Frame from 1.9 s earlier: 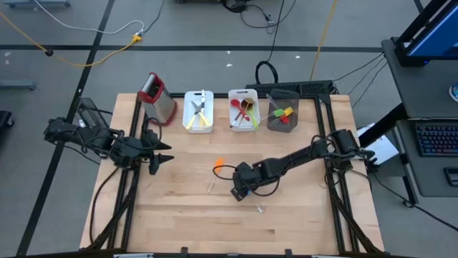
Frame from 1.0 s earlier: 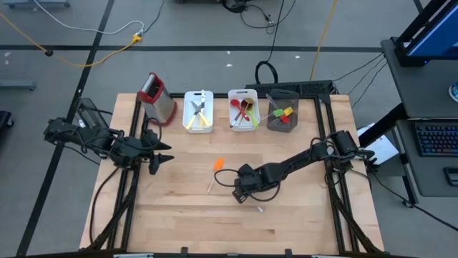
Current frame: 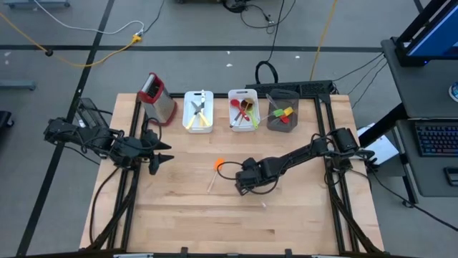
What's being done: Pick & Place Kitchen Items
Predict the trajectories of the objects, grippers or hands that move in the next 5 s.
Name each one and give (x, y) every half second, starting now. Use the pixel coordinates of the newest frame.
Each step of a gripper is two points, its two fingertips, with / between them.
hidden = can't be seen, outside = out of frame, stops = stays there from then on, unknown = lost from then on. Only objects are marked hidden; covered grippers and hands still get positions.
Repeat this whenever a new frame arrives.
blue silicone brush: (258, 196) (261, 191) (267, 186) (270, 184) (270, 184) (270, 184) (270, 184) (269, 185) (266, 187) (265, 187) (267, 182)
robot's right gripper: (263, 175)/(268, 172) (269, 172)/(271, 171) (275, 169)/(275, 169) (276, 169)/(276, 169) (270, 162)/(275, 158) (257, 179)/(266, 172) (257, 179)/(264, 173) (266, 181)/(270, 176) (266, 175)/(270, 172) (270, 172)/(273, 170) (272, 168)/(273, 168)

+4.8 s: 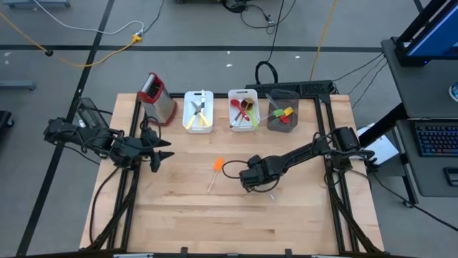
blue silicone brush: (266, 187) (270, 175) (275, 163) (276, 161) stops
robot's right gripper: (271, 171)/(273, 169) (274, 158)/(274, 158) (273, 135)/(273, 135) (258, 149)/(258, 149) (256, 154)/(256, 154) (259, 161)/(260, 156) (265, 164)/(266, 155) (265, 158)/(267, 149) (267, 162)/(270, 152) (272, 162)/(275, 153) (270, 159)/(274, 150)

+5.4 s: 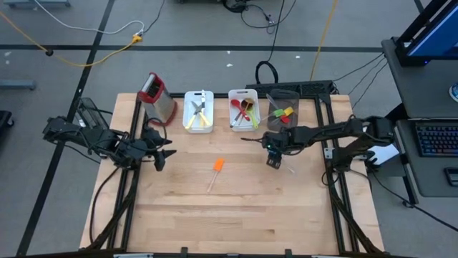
blue silicone brush: (281, 162) (282, 162) (282, 161) (282, 161) (282, 161) (281, 159) (280, 158) (279, 156) (281, 125) (286, 113) (285, 114)
robot's right gripper: (271, 154)/(275, 144) (273, 157)/(279, 147) (281, 160)/(287, 153) (283, 156)/(284, 155) (283, 156)/(283, 155) (281, 156)/(282, 156) (278, 151)/(278, 151) (273, 145)/(273, 145) (279, 112)/(279, 112) (283, 101)/(283, 101) (282, 103)/(283, 103)

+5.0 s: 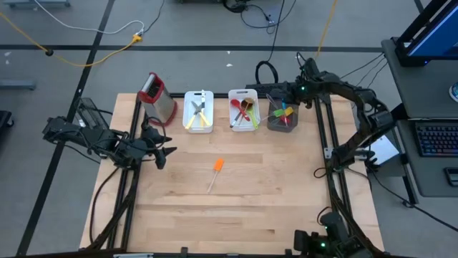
robot's left gripper: (173, 139)/(177, 148) (173, 139)/(177, 148) (174, 143)/(178, 151) (181, 141)/(183, 149) (197, 147)/(200, 157) (204, 155)/(210, 164) (209, 160)/(218, 163) (209, 159)/(219, 161) (209, 160)/(219, 161) (216, 158)/(226, 159) (216, 156)/(226, 158)
robot's right gripper: (282, 103)/(283, 103) (283, 102)/(286, 104) (287, 97)/(289, 98) (292, 104)/(292, 104) (289, 117)/(289, 117) (288, 128)/(288, 128) (288, 132)/(288, 132) (291, 125)/(291, 125) (301, 129)/(301, 129) (303, 120)/(303, 120) (295, 122)/(295, 122)

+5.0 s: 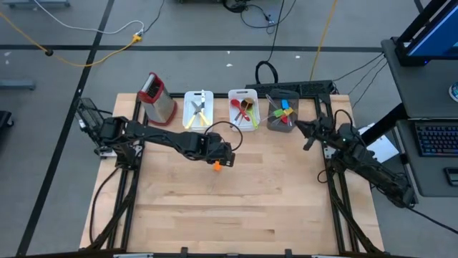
orange silicone brush: (215, 176) (216, 176) (216, 176) (216, 176) (214, 176) (214, 176) (214, 175) (228, 170) (258, 159) (267, 142) (268, 135)
robot's left gripper: (216, 156)/(226, 158) (221, 155)/(231, 157) (217, 156)/(232, 162) (215, 165)/(227, 170) (213, 169)/(219, 172) (216, 168)/(217, 169) (220, 163)/(220, 163) (229, 160)/(229, 160) (258, 145)/(258, 145) (264, 125)/(264, 125) (262, 117)/(262, 117)
robot's right gripper: (295, 122)/(295, 122) (294, 123)/(294, 123) (294, 123)/(294, 123) (294, 123)/(294, 123) (295, 123)/(295, 123) (295, 123)/(295, 123) (295, 122)/(295, 122) (295, 122)/(295, 122) (290, 135)/(290, 135) (289, 140)/(287, 137) (282, 139)/(280, 134)

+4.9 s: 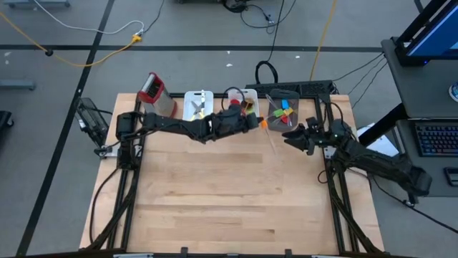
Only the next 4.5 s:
orange silicone brush: (268, 136) (267, 132) (266, 131) (266, 131) (266, 131) (268, 125) (273, 117) (288, 113) (287, 114) (286, 116)
robot's left gripper: (263, 119)/(263, 119) (260, 115)/(260, 115) (260, 114)/(260, 114) (259, 115)/(259, 115) (258, 114)/(259, 114) (256, 111)/(261, 110) (256, 110)/(263, 110) (259, 111)/(265, 114) (262, 117)/(268, 123) (262, 118)/(268, 124)
robot's right gripper: (284, 140)/(282, 135) (271, 134)/(272, 128) (262, 131)/(265, 125) (260, 132)/(261, 131) (261, 131)/(261, 131) (261, 130)/(261, 130) (270, 121)/(270, 121) (288, 116)/(288, 116) (286, 118)/(286, 118) (285, 114)/(288, 115)

